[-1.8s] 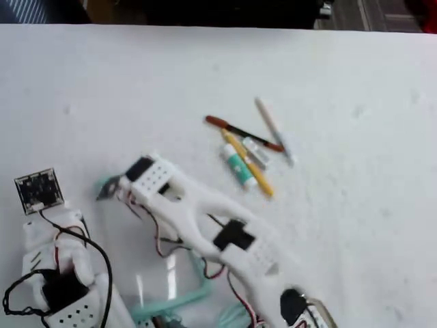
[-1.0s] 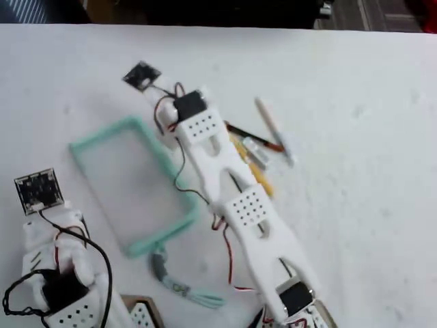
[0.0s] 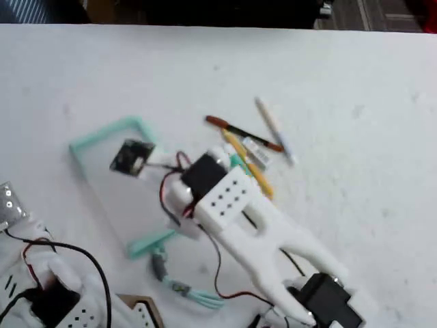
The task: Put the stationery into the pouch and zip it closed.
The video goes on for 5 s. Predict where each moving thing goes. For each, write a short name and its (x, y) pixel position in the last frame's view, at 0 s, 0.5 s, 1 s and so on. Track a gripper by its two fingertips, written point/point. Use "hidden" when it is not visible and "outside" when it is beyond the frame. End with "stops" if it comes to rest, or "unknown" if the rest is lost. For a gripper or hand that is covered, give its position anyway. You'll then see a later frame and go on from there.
translucent pouch with teal trim: (133, 187) (133, 187) (133, 187) (133, 187) (133, 187) (135, 174) (137, 160) (140, 149) (142, 142) (145, 136) (164, 146)
left gripper: (24, 231)/(36, 225) (10, 256)/(20, 250) (11, 256)/(20, 250) (11, 258)/(20, 251) (11, 258)/(20, 251) (11, 258)/(20, 252) (11, 258)/(20, 252) (15, 248)/(26, 243) (26, 223)/(39, 220) (37, 198)/(52, 197) (65, 182)/(91, 186)
right gripper: (160, 208)/(184, 186) (141, 236)/(163, 208) (150, 278)/(163, 252) (149, 279)/(160, 251) (159, 279)/(164, 272) (168, 259)/(173, 252) (176, 238)/(181, 231) (181, 213)/(186, 207) (180, 181)/(185, 175) (178, 149)/(185, 143) (179, 139)/(185, 133)

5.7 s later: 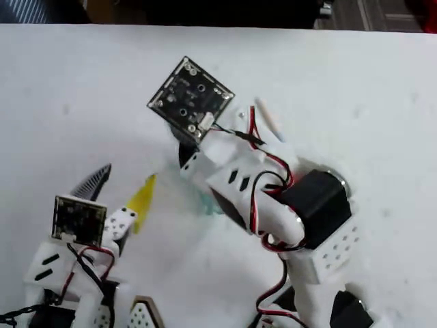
translucent pouch with teal trim: (197, 167) (187, 162) (172, 171) (170, 187) (179, 200) (195, 219) (201, 217) (195, 219) (193, 228) (209, 228) (189, 210)
left gripper: (111, 164)/(155, 174) (92, 174)/(139, 179) (79, 194)/(130, 200) (77, 208)/(128, 218) (78, 213)/(127, 227) (98, 201)/(138, 221) (114, 168)/(153, 187) (101, 128)/(136, 130) (145, 151)/(177, 155) (155, 180)/(186, 193) (153, 178)/(187, 193)
right gripper: (180, 133)/(187, 127) (177, 136)/(184, 131) (161, 149)/(166, 142) (171, 174)/(175, 167) (204, 204)/(207, 197) (222, 217)/(226, 208) (225, 215)/(229, 207) (216, 225)/(220, 217) (202, 230)/(206, 222) (192, 161)/(197, 154) (178, 159)/(183, 151)

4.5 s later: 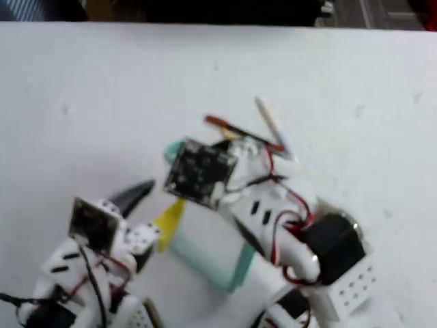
translucent pouch with teal trim: (209, 228) (189, 210) (168, 192) (156, 180) (156, 177) (156, 174) (156, 177) (158, 181) (167, 178) (178, 162) (170, 162)
left gripper: (155, 180)/(186, 193) (153, 178)/(187, 193) (151, 177)/(187, 192) (142, 178)/(180, 194) (124, 183)/(164, 202) (106, 187)/(147, 209) (129, 176)/(167, 200) (148, 170)/(185, 196) (162, 184)/(194, 212) (172, 194)/(198, 219) (126, 172)/(164, 191)
right gripper: (192, 161)/(197, 154) (178, 159)/(183, 151) (164, 156)/(169, 148) (159, 154)/(164, 147) (168, 153)/(172, 146) (176, 152)/(180, 145) (183, 160)/(187, 153) (189, 165)/(194, 159) (190, 162)/(194, 156) (186, 159)/(190, 152) (186, 159)/(190, 152)

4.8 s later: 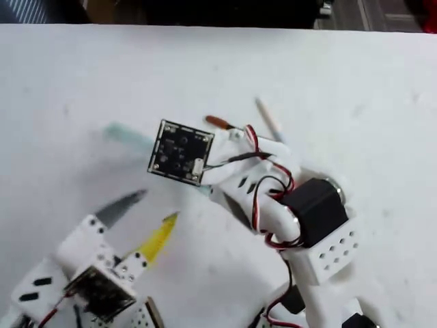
translucent pouch with teal trim: (169, 162) (172, 162) (179, 156) (176, 154) (171, 152) (164, 153) (162, 155) (162, 154) (163, 159) (170, 161) (169, 153)
left gripper: (147, 190)/(179, 212) (95, 144)/(141, 159) (117, 139)/(156, 157) (125, 150)/(162, 164) (147, 166)/(183, 183) (152, 155)/(187, 173) (134, 160)/(173, 174) (129, 155)/(172, 172) (137, 148)/(177, 168) (150, 156)/(188, 175) (150, 152)/(182, 161)
right gripper: (186, 159)/(190, 152) (187, 160)/(191, 153) (180, 160)/(184, 154) (179, 147)/(184, 140) (179, 131)/(184, 124) (172, 132)/(177, 125) (167, 135)/(173, 129) (167, 139)/(173, 132) (161, 148)/(166, 141) (168, 155)/(173, 148) (171, 142)/(177, 135)

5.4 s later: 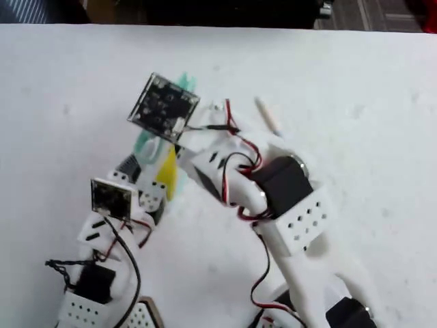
translucent pouch with teal trim: (166, 146) (168, 154) (164, 155) (160, 157) (157, 163) (157, 163) (157, 162) (157, 163) stops
left gripper: (146, 146)/(173, 144) (155, 151)/(176, 152) (159, 149)/(174, 151) (152, 151)/(163, 153) (146, 159)/(157, 162) (148, 157)/(159, 159) (147, 157)/(157, 159) (147, 159)/(158, 161) (145, 163)/(156, 165) stops
right gripper: (173, 128)/(178, 121) (179, 110)/(184, 103) (179, 104)/(184, 97) (182, 101)/(187, 95) (190, 97)/(196, 90) (197, 94)/(202, 87) (188, 82)/(194, 76) (201, 70)/(207, 64) (213, 92)/(219, 86) (224, 131)/(230, 123) (242, 170)/(254, 147)

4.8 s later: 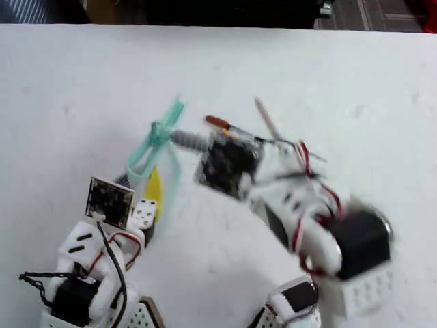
translucent pouch with teal trim: (155, 166) (155, 166) (155, 166) (155, 166) (154, 166) (151, 166) (158, 164) (161, 175) (163, 180) (168, 180) (172, 183)
left gripper: (145, 163)/(156, 165) (145, 163)/(156, 165) (145, 163)/(156, 165) (145, 163)/(156, 165) (144, 163)/(155, 165) (140, 163)/(152, 167) (142, 168)/(165, 177) (142, 168)/(175, 178) (151, 172)/(175, 178) (163, 176)/(177, 181) (167, 178)/(180, 184)
right gripper: (227, 150)/(233, 141) (266, 201)/(287, 156) (267, 187)/(320, 139) (212, 173)/(257, 128) (164, 162)/(202, 119) (148, 160)/(180, 119) (153, 151)/(169, 131) (165, 152)/(175, 141) (175, 153)/(189, 138) (183, 148)/(195, 125) (193, 140)/(208, 116)

